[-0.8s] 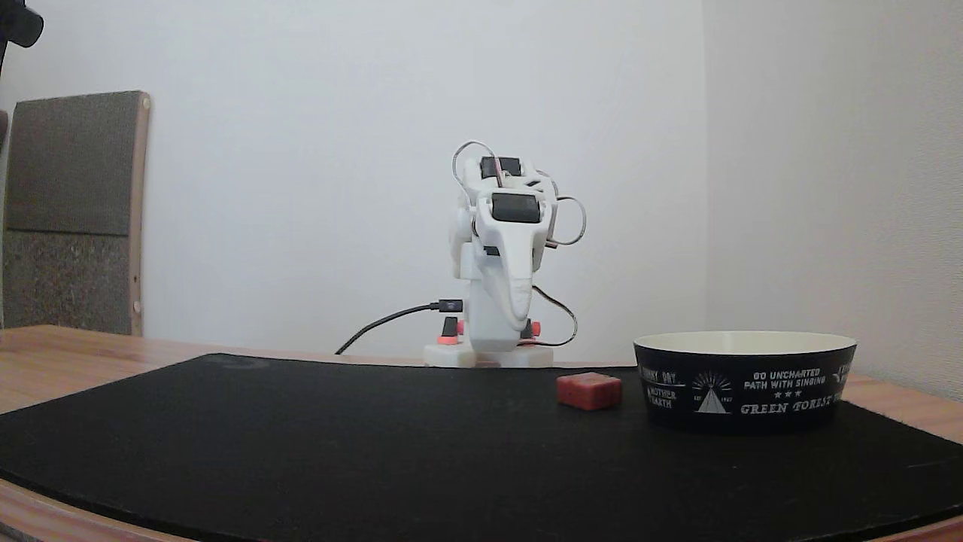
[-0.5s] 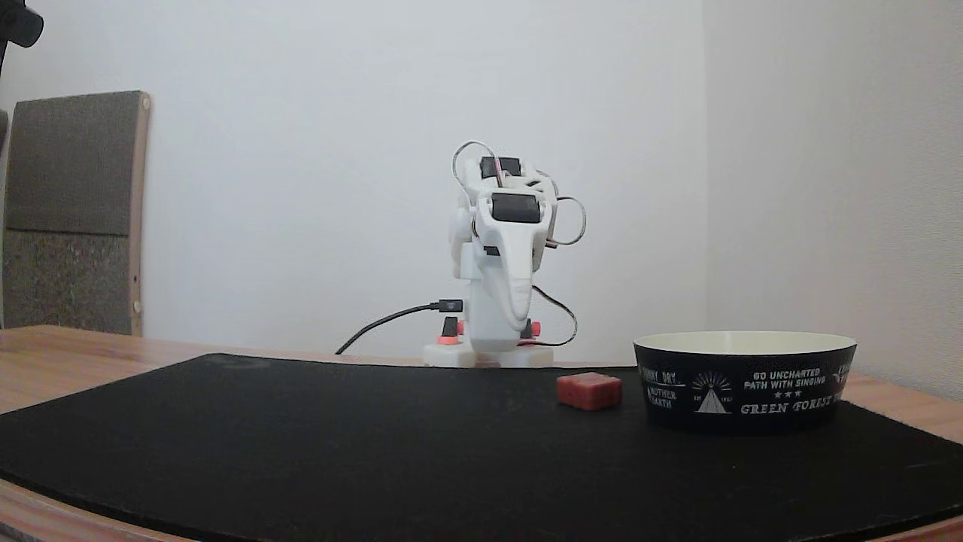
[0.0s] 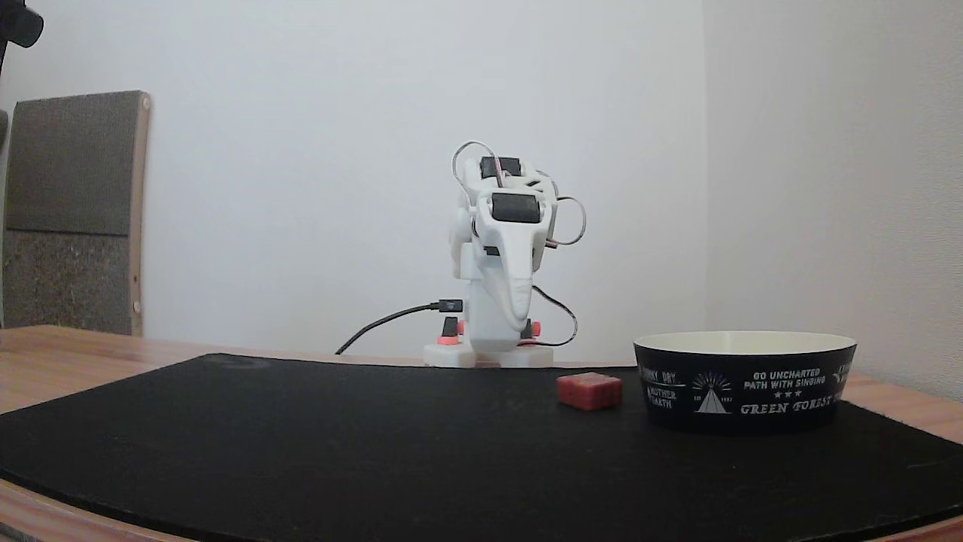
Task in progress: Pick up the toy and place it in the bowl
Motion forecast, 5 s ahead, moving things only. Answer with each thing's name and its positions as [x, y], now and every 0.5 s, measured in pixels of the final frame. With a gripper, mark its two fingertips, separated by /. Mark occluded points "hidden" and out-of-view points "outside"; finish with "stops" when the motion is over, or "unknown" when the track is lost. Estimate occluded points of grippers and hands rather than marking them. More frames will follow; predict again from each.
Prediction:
white robot gripper: [519, 328]/[521, 318] [519, 328]/[521, 318] [519, 328]/[521, 318] [519, 328]/[521, 318] [512, 332]/[514, 325] [515, 327]/[517, 323] [547, 299]/[551, 297] [574, 350]/[579, 350] [562, 379]/[605, 388] [544, 389]/[612, 406] [542, 386]/[599, 402]

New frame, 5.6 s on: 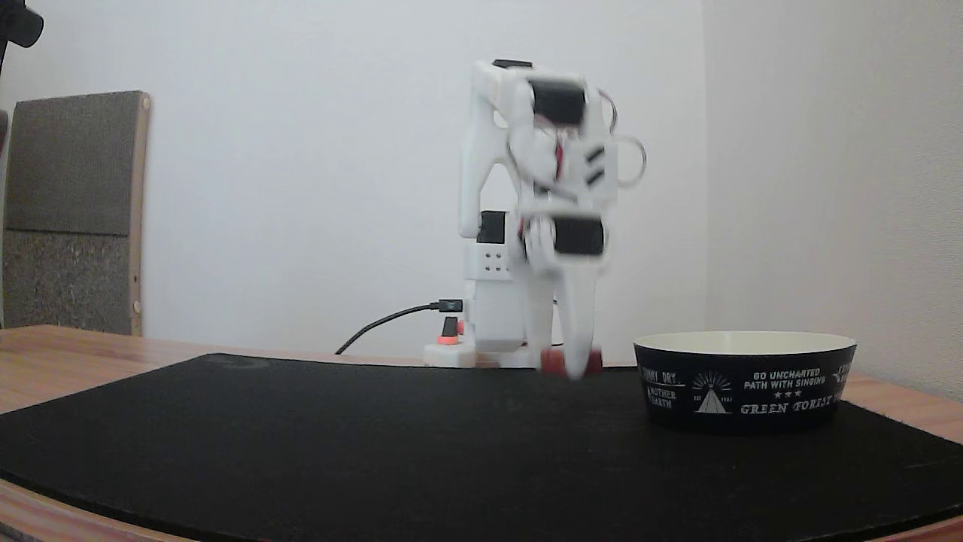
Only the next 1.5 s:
white robot gripper: [540, 369]/[575, 378] [551, 320]/[576, 319] [561, 272]/[577, 261] [567, 242]/[578, 226]

